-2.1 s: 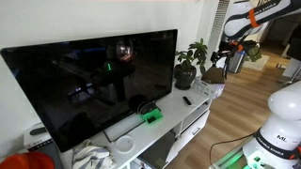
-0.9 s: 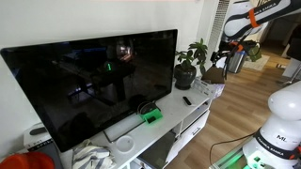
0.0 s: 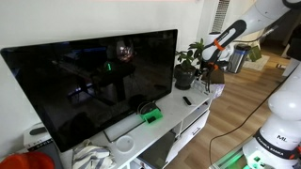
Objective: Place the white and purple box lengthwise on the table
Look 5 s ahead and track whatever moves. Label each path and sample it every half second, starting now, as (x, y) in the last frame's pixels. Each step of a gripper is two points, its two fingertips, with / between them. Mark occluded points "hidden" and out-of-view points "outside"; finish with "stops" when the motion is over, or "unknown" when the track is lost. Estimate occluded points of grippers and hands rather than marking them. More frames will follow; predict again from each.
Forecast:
gripper: (207, 77)/(198, 80) (210, 80)/(203, 83) (210, 82)/(203, 85) (210, 81)/(203, 85) (209, 83)/(202, 86) (208, 83)/(202, 87) (205, 86)/(200, 88) (204, 87)/(203, 87) (205, 87)/(204, 88) (209, 89)/(208, 90) (210, 90)/(210, 90)

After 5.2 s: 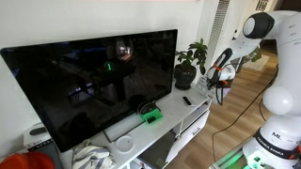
white and purple box: (214, 89) (211, 88) (210, 87) (209, 86) (208, 86) (207, 88) (206, 88) (205, 89) (203, 90) (198, 91) (195, 92)
small black remote: (187, 101) (187, 101) (187, 101) (187, 101) (187, 101) (187, 101) (187, 101) (187, 101) (187, 101) (184, 102) (181, 104)
gripper: (209, 89)/(209, 89) (208, 89)/(208, 90) (208, 91)/(208, 92) (208, 92)/(208, 93) (211, 90)/(211, 91) (210, 92)/(211, 92) (209, 94)/(209, 95) (211, 92)/(211, 93) (210, 92)/(211, 93) (204, 93)/(205, 94) (200, 94)/(200, 95)

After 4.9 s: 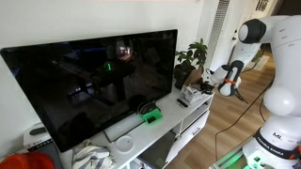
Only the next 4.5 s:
white and purple box: (195, 92) (193, 93) (191, 94) stops
small black remote: (182, 103) (180, 105) (178, 107) (176, 109) stops
gripper: (202, 93)/(202, 94) (196, 96)/(197, 97) (196, 97)/(196, 98) (194, 93)/(197, 96) (198, 87)/(204, 95) (205, 91)/(210, 99) (217, 81)/(219, 87) (211, 70)/(209, 73) (203, 66)/(198, 69) (202, 65)/(195, 70)

